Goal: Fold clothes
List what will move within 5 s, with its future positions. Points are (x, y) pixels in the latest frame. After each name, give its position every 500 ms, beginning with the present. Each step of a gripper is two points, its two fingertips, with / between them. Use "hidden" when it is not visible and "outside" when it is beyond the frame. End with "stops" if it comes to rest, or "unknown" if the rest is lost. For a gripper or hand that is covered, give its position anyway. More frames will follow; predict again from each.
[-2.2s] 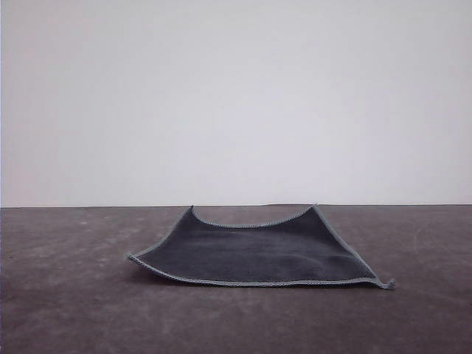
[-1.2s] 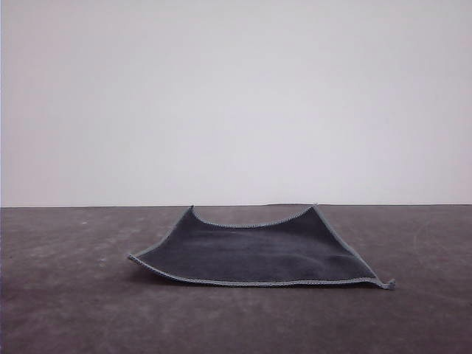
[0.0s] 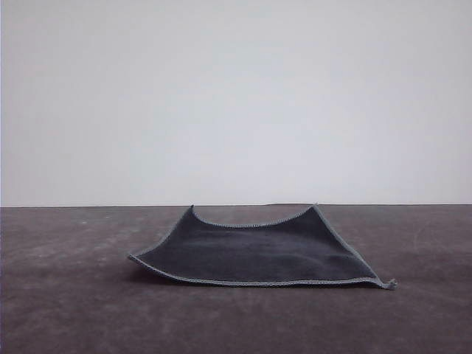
robot's left gripper: outside (9, 98)/(42, 80) (8, 100)/(42, 80) (51, 148)/(87, 123) (126, 193)/(155, 175) (172, 211)/(197, 197) (185, 222)/(208, 208) (190, 227)/(212, 211) (200, 228)/(210, 221) (199, 224)/(199, 224) (195, 218)/(196, 217)
robot's right gripper: outside (451, 99)/outside (449, 101)/outside (403, 167)/(428, 185) (336, 185)/(356, 198) (315, 195)/(333, 208) (300, 206)/(316, 220) (292, 209)/(307, 223) (293, 212)/(297, 217) (299, 217)/(299, 217) (303, 220)/(303, 220)

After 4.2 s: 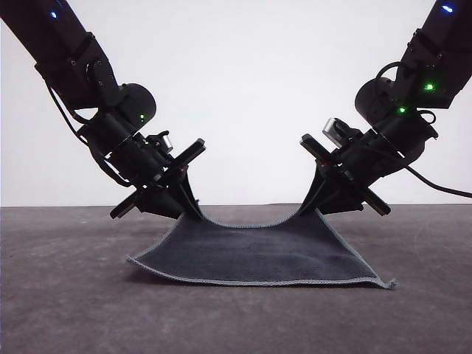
gray and purple cloth: (257, 251) (256, 247) (256, 242) (257, 239) (255, 232) (252, 238) (246, 255) (243, 260) stops
robot's left gripper: (202, 224)/(202, 224) (198, 219)/(198, 219) (193, 211)/(193, 210) (193, 207)/(194, 207) (186, 188)/(187, 188) (168, 212)/(170, 211) (130, 181)/(161, 159) (61, 29)/(91, 2) outside/(26, 76) stops
robot's right gripper: (297, 216)/(297, 216) (298, 218)/(299, 218) (303, 197)/(303, 197) (312, 192)/(312, 192) (323, 190)/(323, 190) (318, 196)/(323, 201) (342, 126)/(354, 137) (393, 61)/(406, 75) (403, 73)/(417, 84) (365, 184)/(393, 203) (341, 249)/(368, 270)

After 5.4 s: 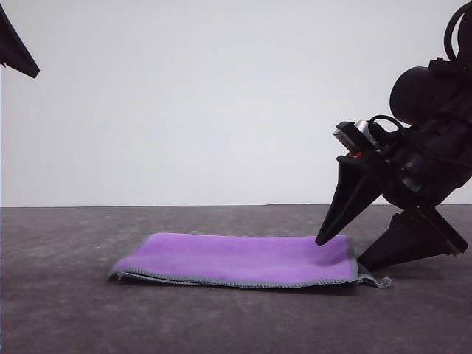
gray and purple cloth: (243, 260) (233, 258) (212, 247) (184, 249) (173, 254) stops
robot's left gripper: outside/(26, 76) outside/(26, 75) outside/(26, 75) outside/(26, 75) outside/(26, 75) outside/(26, 76) outside/(24, 77) (8, 87)/(8, 87) outside outside outside
robot's right gripper: (327, 256)/(337, 265) (331, 255)/(331, 255) (226, 182)/(226, 182) (129, 189)/(147, 212) (246, 117)/(263, 135) (373, 110)/(390, 120) (408, 104)/(429, 113) (409, 105)/(410, 106) stops

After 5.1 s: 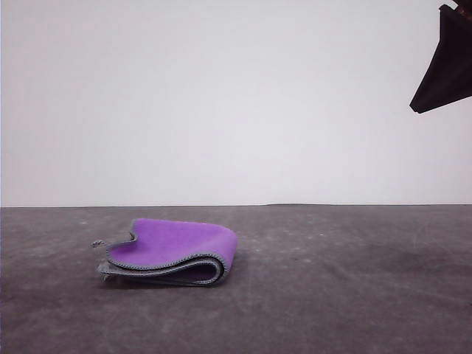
robot's right gripper: (409, 105)/(410, 106) (409, 105)/(410, 106) outside outside stops

